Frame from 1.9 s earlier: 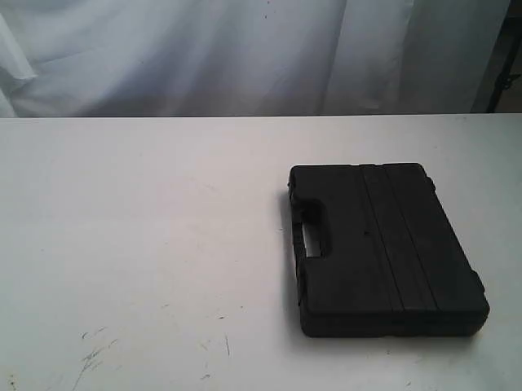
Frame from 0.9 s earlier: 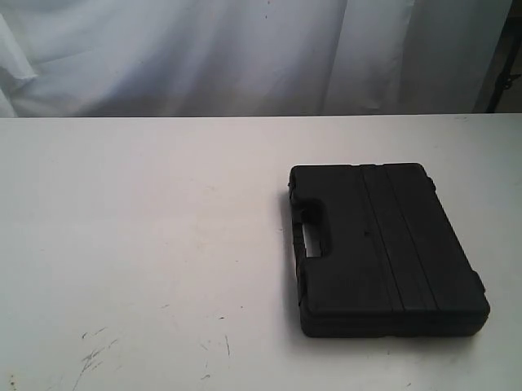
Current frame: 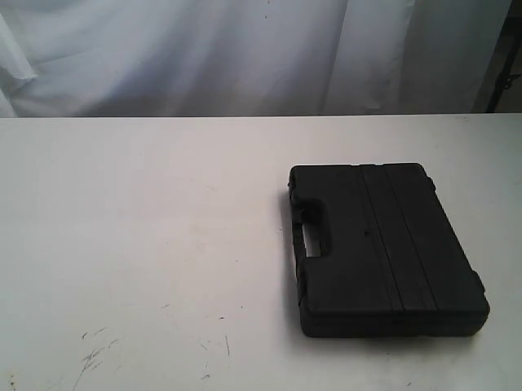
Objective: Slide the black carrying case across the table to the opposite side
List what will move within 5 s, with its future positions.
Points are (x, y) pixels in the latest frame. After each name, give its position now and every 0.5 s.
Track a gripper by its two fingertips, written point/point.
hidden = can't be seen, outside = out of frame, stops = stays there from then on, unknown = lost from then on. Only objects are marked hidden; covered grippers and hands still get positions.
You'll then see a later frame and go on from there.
robot's right gripper: outside outside (511, 144)/(511, 144) (433, 142)/(433, 142) (359, 181)/(359, 181) (315, 197)/(315, 197) (300, 216)/(300, 216) (301, 228)/(301, 228) (289, 236)/(312, 237) (288, 241)/(306, 242) (279, 243)/(291, 244)

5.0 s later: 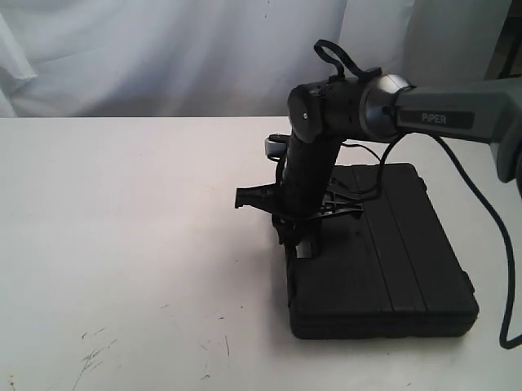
black carrying case: (374, 250) (329, 256) (292, 252) (261, 246) (251, 242) stops
robot's right gripper: (279, 243)/(291, 244) (231, 249)/(243, 250) (203, 238)/(215, 240) (175, 233)/(187, 236) (170, 228)/(181, 231) (162, 215)/(188, 222) (205, 164)/(207, 164) (222, 77)/(222, 77) (273, 71)/(273, 71) (333, 81)/(333, 81) (371, 49)/(371, 49)

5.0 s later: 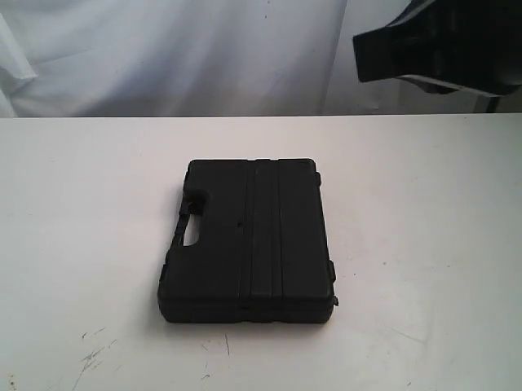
robot's right gripper: (371, 49)/(371, 49) (515, 74)/(515, 74) outside outside outside outside outside stops

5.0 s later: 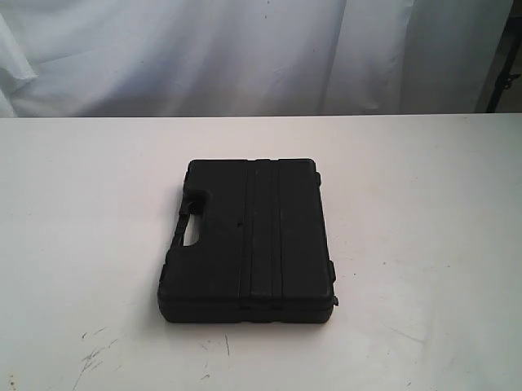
black carrying case: (250, 242) (250, 242) (250, 242) (250, 242) (250, 242) (250, 242) (250, 242) (250, 242) (250, 242) (241, 242) (196, 244)
robot's left gripper: outside outside outside outside outside (53, 144)/(53, 144) (149, 150)/(170, 150) (168, 205)/(193, 203) (174, 228)/(198, 227) (176, 235)/(197, 234) (159, 232)/(169, 232)

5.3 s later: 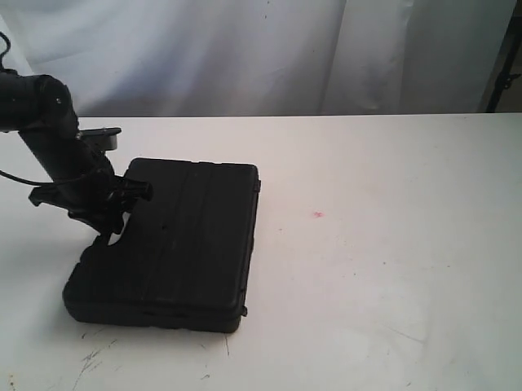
black carrying case: (170, 244) (134, 242) (127, 242) (124, 243) (121, 243) stops
robot's left gripper: (113, 231)/(123, 231) (73, 230)/(83, 230) (69, 230)/(79, 230) (59, 230)/(69, 231) (40, 204)/(76, 205) (69, 95)/(69, 95) outside outside outside outside outside

